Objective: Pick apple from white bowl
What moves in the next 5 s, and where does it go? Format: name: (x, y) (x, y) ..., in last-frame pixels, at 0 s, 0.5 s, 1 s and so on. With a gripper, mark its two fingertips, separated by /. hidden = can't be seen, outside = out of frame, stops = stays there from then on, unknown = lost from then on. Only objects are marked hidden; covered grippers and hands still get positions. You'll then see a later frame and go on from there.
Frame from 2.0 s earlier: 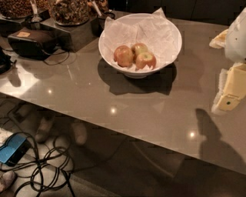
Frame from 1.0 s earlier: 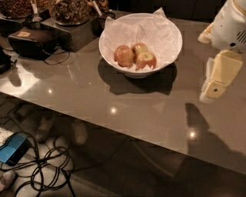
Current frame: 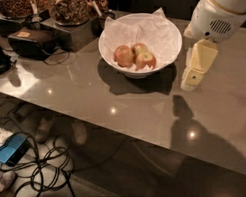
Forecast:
robot gripper: (187, 89)/(185, 79) (166, 80)/(166, 71) (155, 74)/(155, 65) (149, 67)/(150, 61) (143, 60)/(145, 56) (143, 56)/(144, 52) (145, 53)/(148, 50) (147, 54)/(149, 50) (146, 56)/(148, 52) (145, 57)/(148, 52) (143, 57)/(147, 52)

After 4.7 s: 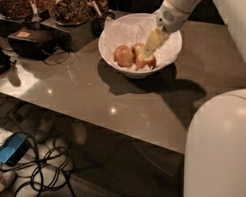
robot gripper: (145, 57)/(148, 53) (143, 56)/(147, 52) (142, 56)/(146, 52) (142, 55)/(146, 52) (142, 56)/(146, 52) (142, 57)/(146, 53) (140, 60)/(145, 54) (138, 62)/(144, 56) (138, 65)/(145, 58) (141, 68)/(147, 61) (142, 70)/(148, 62)

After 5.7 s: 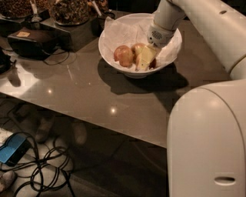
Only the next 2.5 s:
red-yellow apple: (146, 62) (146, 61) (147, 60) (146, 57) (143, 51) (140, 44)
robot gripper: (142, 71)/(147, 62) (142, 70)/(147, 62) (142, 68)/(147, 61) (142, 66)/(147, 59) (140, 60)/(144, 53) (138, 54)/(141, 47)

